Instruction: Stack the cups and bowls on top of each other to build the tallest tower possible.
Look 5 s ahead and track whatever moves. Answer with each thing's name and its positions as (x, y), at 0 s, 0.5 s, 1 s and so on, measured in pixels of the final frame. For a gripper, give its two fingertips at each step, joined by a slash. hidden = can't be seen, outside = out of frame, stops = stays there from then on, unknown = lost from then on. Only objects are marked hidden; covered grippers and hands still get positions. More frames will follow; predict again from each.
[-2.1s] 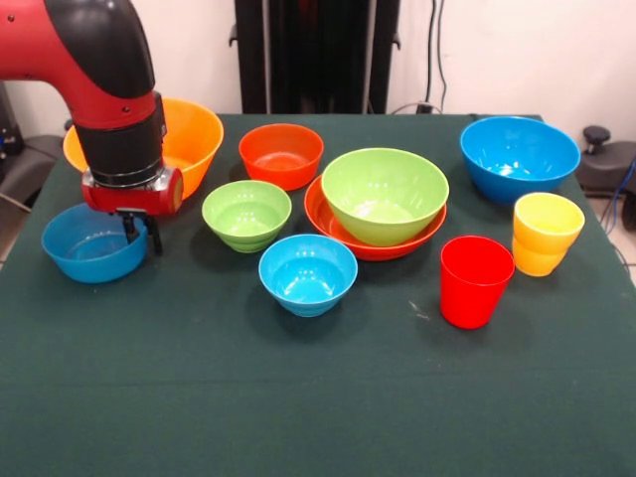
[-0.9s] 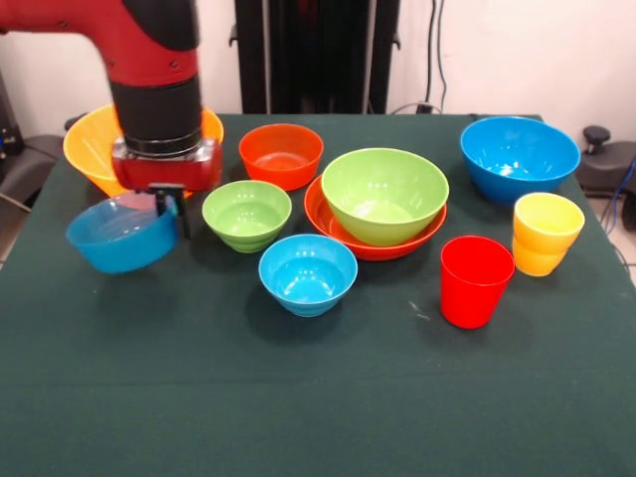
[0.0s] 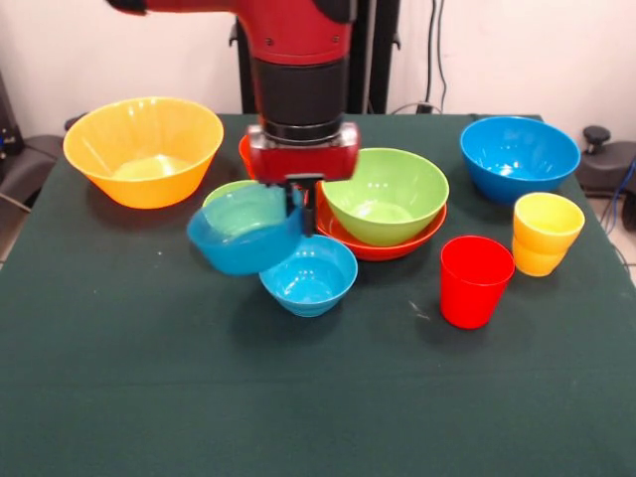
translucent blue bowl: (245, 228) (284, 223) (278, 230) (271, 231) (285, 238) (284, 230) (272, 213) (274, 206) (294, 215) (304, 223) (303, 228)
small light blue ribbed bowl: (308, 274) (308, 274) (308, 275) (287, 271) (312, 271) (317, 271) stops
small green ribbed bowl: (246, 215) (247, 214) (247, 213) (261, 217) (270, 220) (271, 215) (279, 211) (286, 201) (291, 190) stops
large green bowl: (385, 196) (385, 196) (385, 196) (387, 195) (395, 190) (396, 189) stops
shallow red dish: (375, 213) (375, 213) (375, 213) (378, 212) (387, 206) stops
gripper: (304, 236)/(304, 236) (343, 229)/(343, 229) (334, 235)/(334, 235) (323, 242)/(323, 242) (335, 246)/(335, 246) (340, 244)/(340, 244) (325, 228)/(325, 228) (327, 220)/(327, 220) (349, 229)/(349, 229) (358, 237)/(358, 237) (356, 238)/(356, 238)

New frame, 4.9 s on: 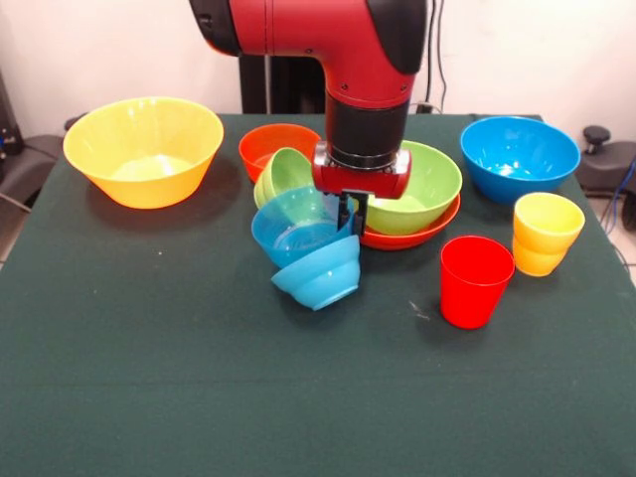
translucent blue bowl: (302, 227) (308, 235) (332, 249) (318, 280) (313, 286) (312, 286) (312, 285) (300, 282) stops
small light blue ribbed bowl: (317, 272) (316, 277) (329, 284) (321, 301) (315, 301) (314, 302) (313, 301) (301, 297) stops
gripper: (356, 238)/(356, 238) (360, 247)/(360, 247) (385, 264)/(385, 264) (378, 290)/(378, 290) (368, 308)/(368, 308) (368, 309)/(366, 309) (374, 311)/(336, 304) (359, 307)/(322, 299) (357, 293)/(321, 285) (357, 283)/(320, 275) (356, 276)/(317, 268)

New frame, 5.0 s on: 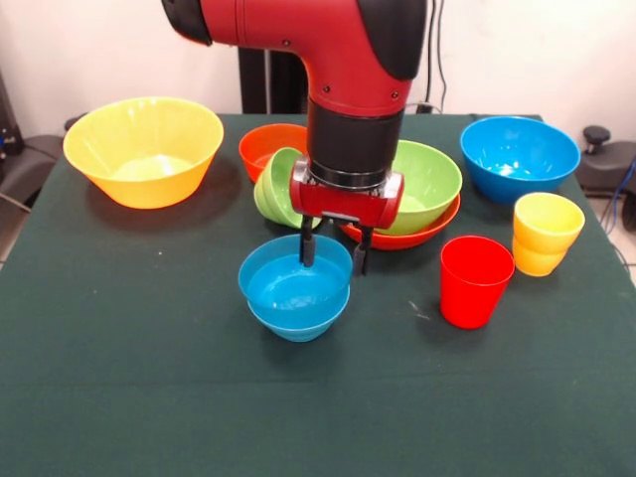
gripper: (356, 276)/(317, 268) (356, 267)/(316, 259) (370, 244)/(330, 236) (383, 220)/(345, 213) (386, 204)/(351, 196) (373, 200)/(338, 190) (362, 198)/(328, 187) (351, 178)/(318, 167) (311, 142)/(281, 130) (291, 140)/(262, 129) (294, 156)/(265, 146)

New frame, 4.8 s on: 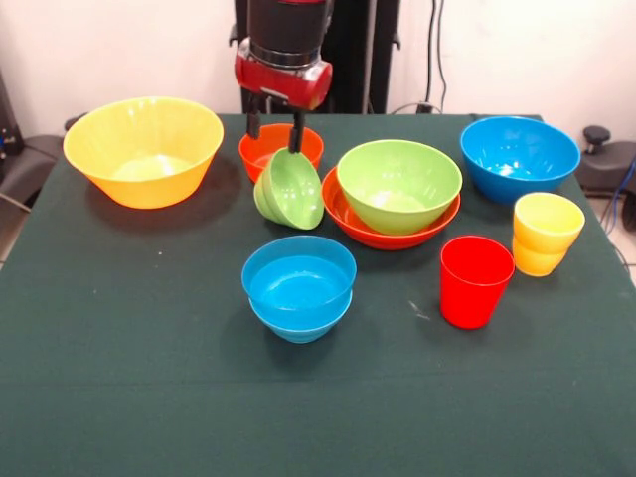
small green ribbed bowl: (289, 189) (289, 189) (289, 189) (290, 186) (292, 180) (290, 176) (285, 174) (283, 174) (282, 173) (282, 154) (288, 136)
small orange-red bowl: (281, 156) (281, 156) (281, 156) (280, 154) (270, 149) (253, 147) (237, 150) (230, 152) (229, 149) (224, 128) (225, 109)
large yellow bowl: (144, 152) (144, 152) (144, 152) (144, 152) (144, 152) (139, 153) (125, 159) (117, 163) (112, 164) (104, 168) (101, 170)
gripper: (293, 152)/(263, 141) (298, 163)/(269, 153) (299, 171)/(271, 162) (299, 174)/(271, 165) (298, 174)/(270, 166) (288, 177)/(261, 169) (275, 174)/(264, 170) (273, 173)/(264, 171) (271, 170)/(265, 168) (267, 139)/(266, 139) (270, 120)/(269, 119)

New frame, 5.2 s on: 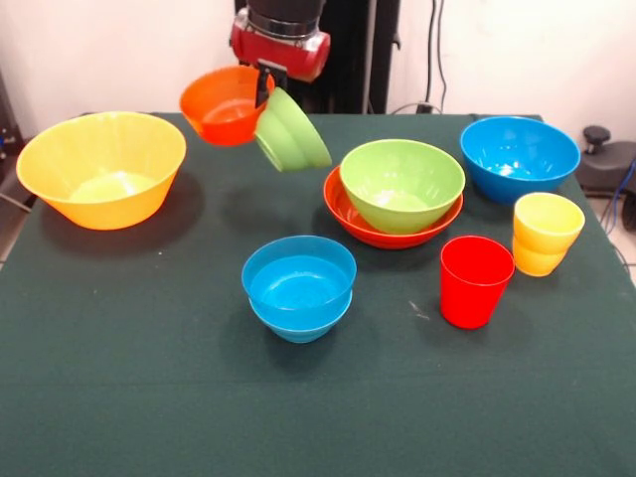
small green ribbed bowl: (291, 132) (316, 162) (323, 166) (320, 155) (314, 163) (308, 183) (302, 196) (298, 202) (292, 212) (295, 228) (307, 236)
small orange-red bowl: (227, 105) (243, 137) (250, 138) (248, 125) (242, 131) (235, 149) (228, 162) (222, 168) (211, 178) (217, 192) (232, 202)
gripper: (273, 120)/(272, 120) (296, 143)/(295, 143) (300, 161)/(299, 160) (300, 137)/(298, 136) (293, 143)/(292, 142) (287, 166)/(285, 166) (279, 178)/(278, 177) (275, 185)/(273, 185) (267, 194)/(266, 193) (270, 209)/(268, 208) (283, 219)/(281, 219)

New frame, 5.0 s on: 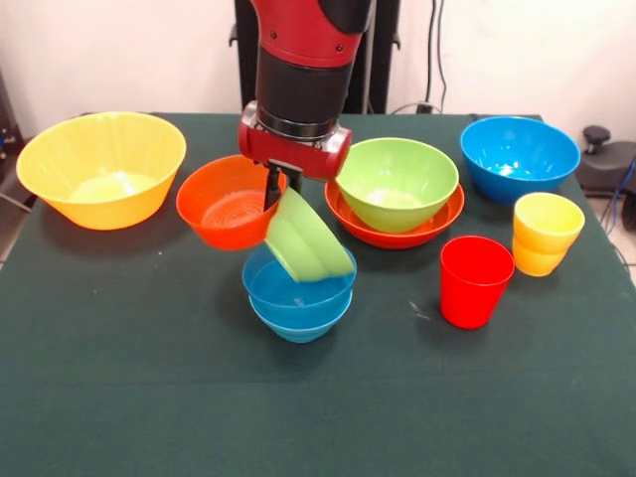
translucent blue bowl: (299, 282) (300, 282) (300, 281) (306, 281) (309, 282) stops
small light blue ribbed bowl: (300, 298) (300, 298) (300, 298) (308, 297) (312, 298) stops
small green ribbed bowl: (307, 236) (308, 237) (307, 239) (304, 252) (301, 259) (304, 263) stops
small orange-red bowl: (232, 202) (232, 202) (232, 203) (230, 215) (230, 222) (237, 235) (231, 241) (230, 244) (228, 263) (226, 269) (226, 269)
gripper: (283, 219)/(281, 219) (285, 220)/(284, 220) (285, 220)/(283, 220) (283, 233)/(282, 232) (281, 242)/(280, 241) (298, 248)/(263, 236) (298, 248)/(263, 236) (296, 246)/(261, 234) (288, 226)/(250, 213) (285, 208)/(247, 194) (287, 208)/(249, 194)

